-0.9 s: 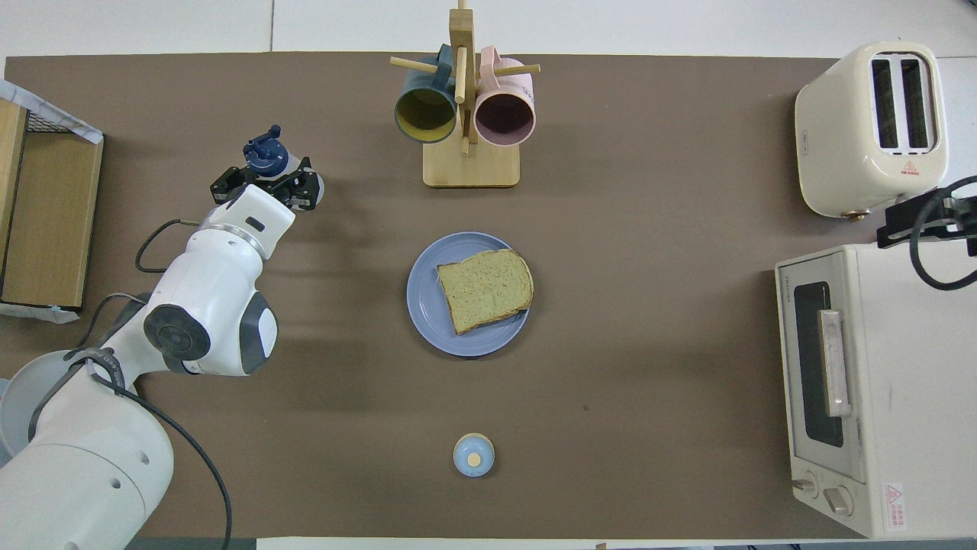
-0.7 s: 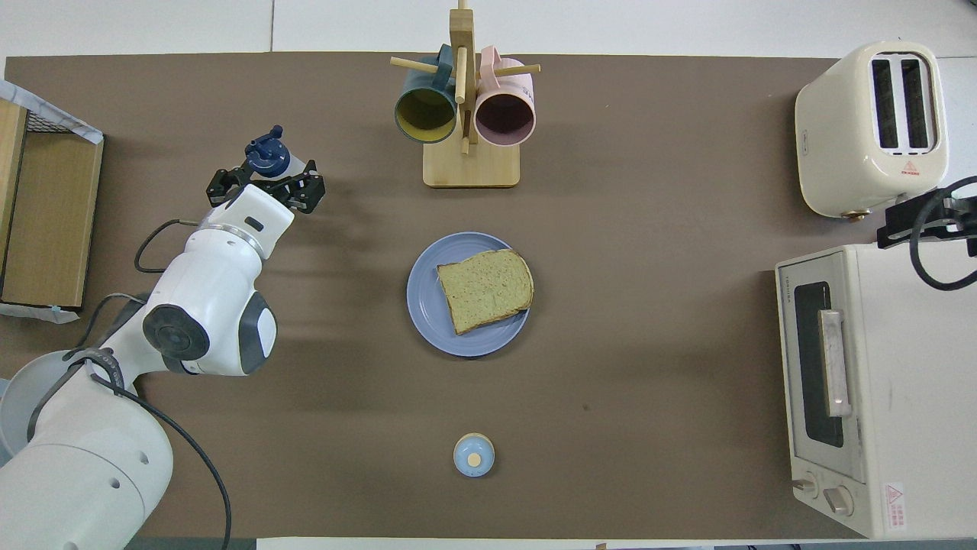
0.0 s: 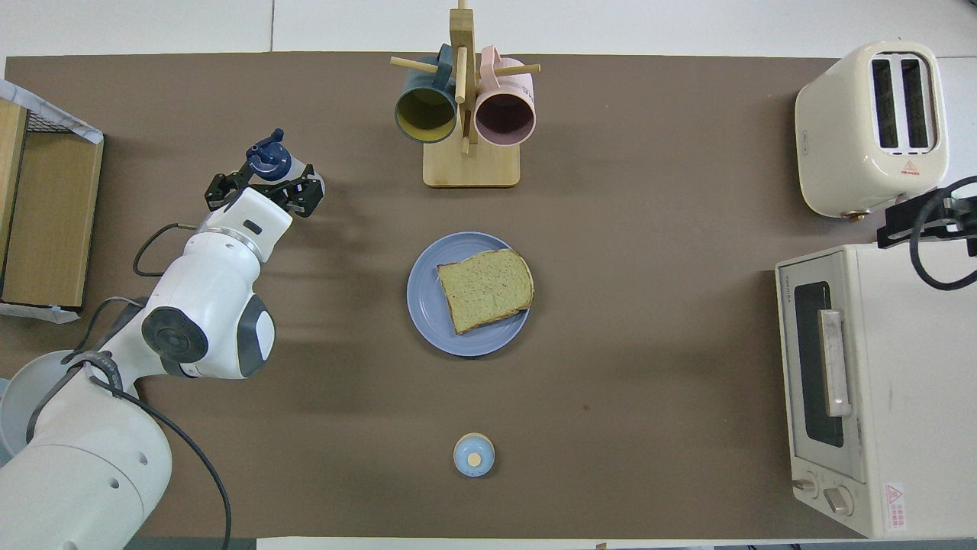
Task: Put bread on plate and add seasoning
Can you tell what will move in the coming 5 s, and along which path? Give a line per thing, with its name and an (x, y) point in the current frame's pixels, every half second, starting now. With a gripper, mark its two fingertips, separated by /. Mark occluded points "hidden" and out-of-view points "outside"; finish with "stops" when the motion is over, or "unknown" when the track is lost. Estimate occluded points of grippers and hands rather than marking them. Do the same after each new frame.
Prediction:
robot's left gripper: (303, 165)/(247, 162) (293, 185)/(236, 184) (269, 204)/(208, 201) (197, 236)/(129, 231) (133, 237)/(52, 227) (86, 276)/outside (51, 280)/outside (68, 275)/outside (102, 251)/(13, 248) (99, 261)/(8, 258) (109, 261)/(19, 256)

